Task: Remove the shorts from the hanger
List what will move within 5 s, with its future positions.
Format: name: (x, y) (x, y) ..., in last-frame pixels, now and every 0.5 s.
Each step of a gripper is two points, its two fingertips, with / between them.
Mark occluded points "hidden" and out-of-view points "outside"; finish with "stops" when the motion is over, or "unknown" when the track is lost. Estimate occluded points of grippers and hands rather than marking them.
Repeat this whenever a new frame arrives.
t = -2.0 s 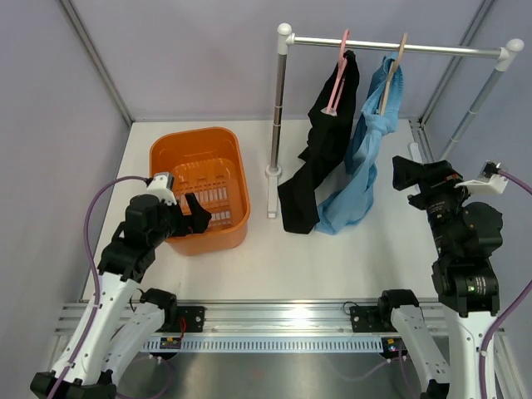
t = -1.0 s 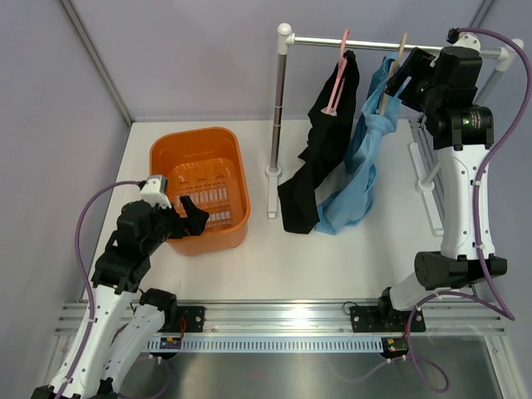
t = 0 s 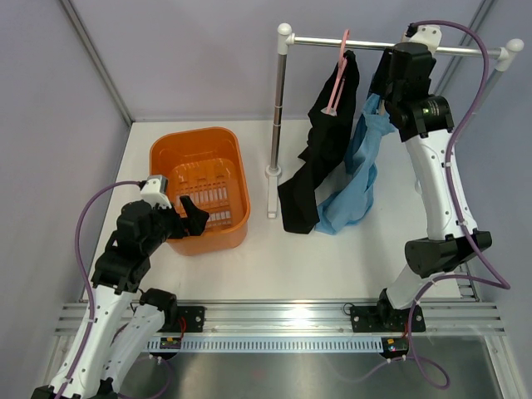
light blue shorts: (360, 158) (360, 158) (360, 158) (361, 157) (366, 169) (357, 252) (337, 274) (334, 276) (334, 277) (334, 276) (340, 274)
beige hanger: (390, 81) (390, 81) (390, 81) (392, 81) (398, 97) (354, 194) (320, 230) (316, 232) (316, 232) (318, 232) (329, 232)
robot's left gripper: (181, 215)/(208, 213) (181, 215)/(208, 213) (181, 215)/(208, 213) (181, 215)/(208, 213) (181, 215)/(208, 214) (198, 213)/(221, 217) (246, 225)/(265, 240) (267, 216)/(290, 230) (266, 217)/(284, 224) (275, 216)/(275, 216) (278, 213)/(278, 213)
robot's right gripper: (383, 79)/(405, 85) (381, 79)/(399, 84) (385, 81)/(394, 84) (389, 83)/(389, 83) (403, 91)/(403, 91) (348, 187)/(348, 187) (309, 239)/(309, 239) (303, 241)/(303, 241) (307, 238)/(307, 238) (308, 237)/(308, 237) (326, 238)/(326, 238)

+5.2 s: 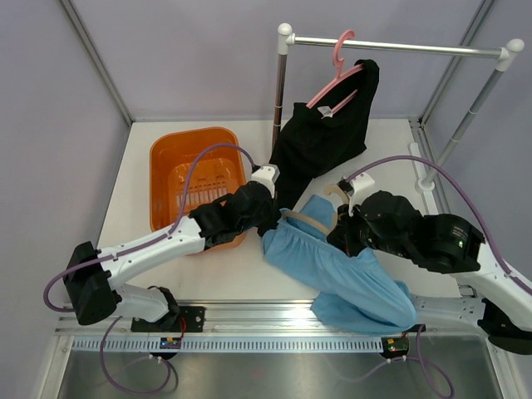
light blue shorts: (343, 273) (345, 275) (346, 273) (344, 276) (317, 265) (251, 216) (183, 163) (159, 141) (187, 139) (206, 139) (206, 175)
beige hanger: (332, 232) (338, 222) (335, 196) (335, 172) (347, 156) (379, 142) (386, 149) (381, 162) (392, 167) (408, 170) (407, 180)
robot's left gripper: (279, 214)/(279, 214) (284, 218)/(284, 218) (300, 258)/(300, 258) (312, 293)/(312, 293) (289, 231)/(289, 231) (222, 127)/(222, 127) (103, 16)/(103, 16) outside (177, 16)/(177, 16) (171, 52)/(171, 52) (176, 135)/(186, 131)
robot's right gripper: (330, 236)/(330, 236) (340, 221)/(340, 221) (338, 198)/(338, 198) (335, 154)/(335, 154) (338, 145)/(338, 145) (395, 123)/(395, 123) (384, 136)/(384, 136) (381, 146)/(381, 146) (396, 152)/(396, 152) (408, 154)/(408, 154) (439, 153)/(439, 153)

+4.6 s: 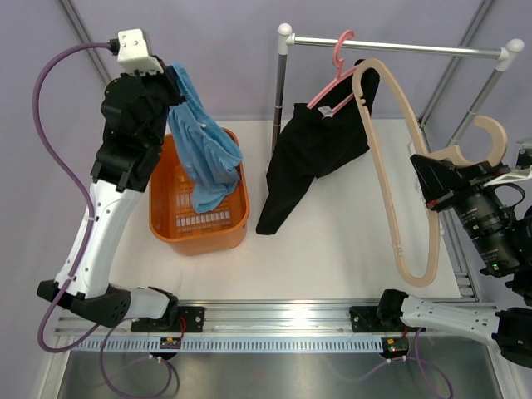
light blue shorts: (205, 145) (206, 182) (207, 200) stops
beige hanger: (411, 171) (407, 182) (404, 177) (407, 148) (413, 118) (416, 102) (417, 104) (417, 105) (425, 103) stops
robot's left gripper: (171, 67)/(171, 67) (173, 145)/(202, 136) (190, 158)/(220, 156) (195, 172)/(224, 175) (196, 186)/(224, 191) (198, 191)/(225, 196) stops
robot's right gripper: (414, 153)/(414, 153) (431, 157)/(431, 157) (399, 154)/(399, 154) (415, 120)/(415, 120) (416, 94)/(416, 94) (418, 76)/(418, 76) (419, 82)/(419, 82) (419, 85)/(420, 85) (412, 95)/(421, 98) (422, 94)/(436, 99) (425, 96)/(444, 104)

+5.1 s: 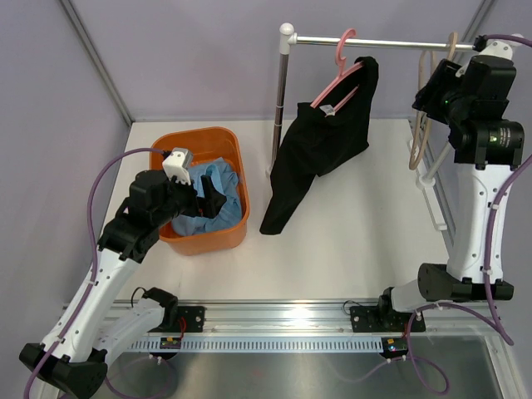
black shorts: (320, 142) (320, 142) (320, 142) (320, 142) (321, 142) (322, 142) (325, 142) (336, 145) (353, 185) (355, 220) (355, 227)
pink hanger: (337, 86) (337, 86) (337, 86) (337, 86) (339, 86) (340, 86) hidden (359, 91) (359, 133) (362, 173) (362, 180)
robot's left gripper: (198, 192)/(226, 197) (198, 192)/(226, 197) (198, 193)/(226, 199) (198, 193)/(226, 199) (199, 194)/(226, 199) (199, 194)/(226, 199) (199, 194)/(226, 199) (199, 194)/(226, 199) (206, 186)/(233, 192) (269, 169)/(300, 181) (311, 156)/(345, 167)
robot's right gripper: (419, 94)/(439, 102) (344, 80)/(367, 85) (324, 75)/(349, 81) (325, 72)/(350, 80) (335, 72)/(346, 76) (336, 74)/(349, 77) (347, 76)/(348, 76) (359, 73)/(360, 74) (354, 113)/(354, 113) (353, 168)/(354, 168) (357, 171)/(358, 171)

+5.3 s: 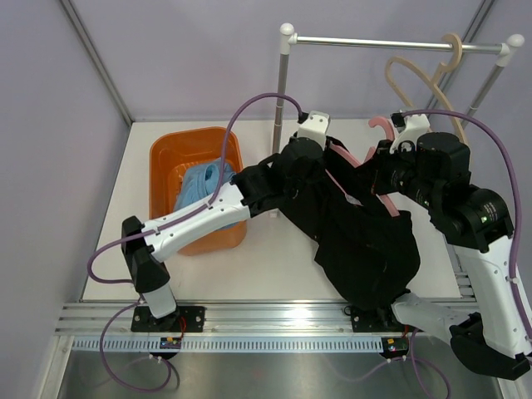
black shorts: (356, 228) (357, 230) (361, 234) (358, 254) (340, 293) (256, 195) (190, 133) (200, 180) (204, 189) stops
pink hanger: (362, 180) (360, 176) (358, 172) (355, 169) (348, 163) (353, 159) (358, 163) (359, 169) (358, 148) (354, 112) (347, 96)
robot's left gripper: (313, 155)/(323, 157) (293, 136)/(293, 136) (300, 148)/(301, 148) (329, 198)/(329, 198) (323, 276)/(323, 276) (260, 109)/(260, 109) (141, 35)/(141, 35) (192, 124)/(192, 124) (199, 164)/(220, 152) (174, 168)/(202, 170) (174, 194)/(202, 195)
robot's right gripper: (358, 170)/(359, 169) (356, 169)/(357, 169) (359, 169)/(360, 169) (360, 160)/(361, 160) (344, 136)/(344, 136) (350, 128)/(351, 128) (356, 136)/(357, 136) (355, 142)/(355, 142) (349, 137)/(349, 137) (350, 83)/(351, 83) (341, 70)/(342, 70)

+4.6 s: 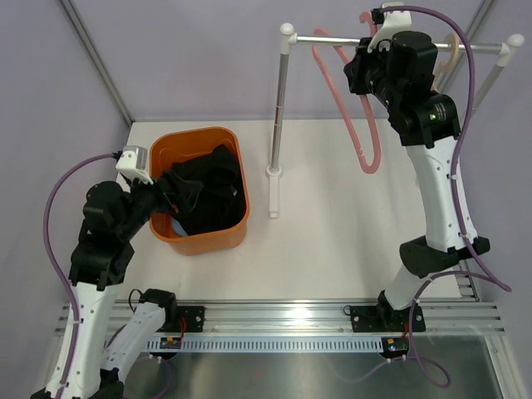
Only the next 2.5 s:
robot's left gripper: (173, 180)/(201, 182) (173, 197)/(202, 198) (175, 206)/(203, 206) (174, 208)/(202, 208) (175, 211)/(203, 211) (183, 214)/(210, 216)
robot's right gripper: (348, 68)/(349, 68) (341, 70)/(342, 70) (339, 75)/(340, 75) (336, 76)/(353, 76) (358, 114)/(382, 115) (347, 172)/(374, 171)

